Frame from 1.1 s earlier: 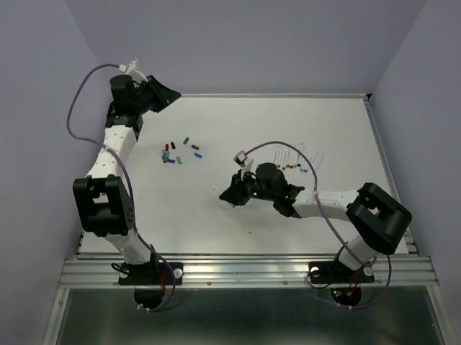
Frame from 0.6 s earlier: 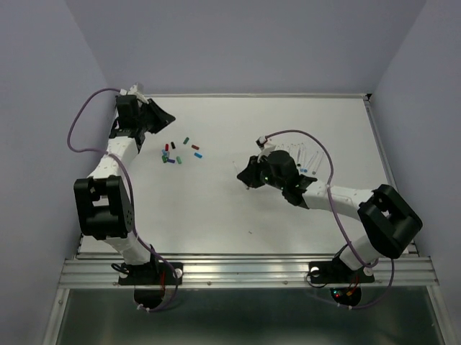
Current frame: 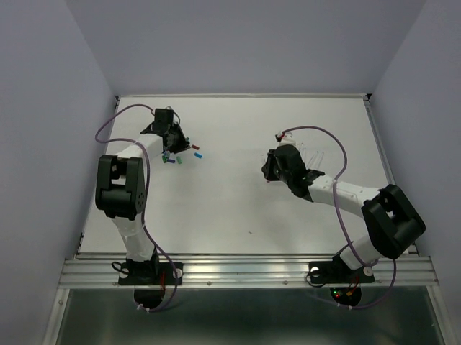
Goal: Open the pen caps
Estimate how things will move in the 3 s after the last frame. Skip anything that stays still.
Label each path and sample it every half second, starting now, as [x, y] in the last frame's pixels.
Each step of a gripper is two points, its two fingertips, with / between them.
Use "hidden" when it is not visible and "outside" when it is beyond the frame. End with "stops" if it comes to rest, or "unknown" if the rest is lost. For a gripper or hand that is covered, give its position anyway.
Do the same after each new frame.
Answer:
white pen with pink end: [265, 168] [268, 168] [277, 166] [298, 158] [310, 154] stops
robot's left gripper: [186, 148]/[188, 146] [182, 149]/[186, 147] [180, 153]/[189, 149] [166, 129]/[187, 120] [167, 133]/[187, 125] stops
robot's right gripper: [263, 168]/[265, 168] [267, 167]/[269, 167] [271, 167]/[273, 167] [299, 159]/[301, 160] [311, 151]/[313, 152] [308, 154]/[313, 155] [305, 141]/[326, 150]

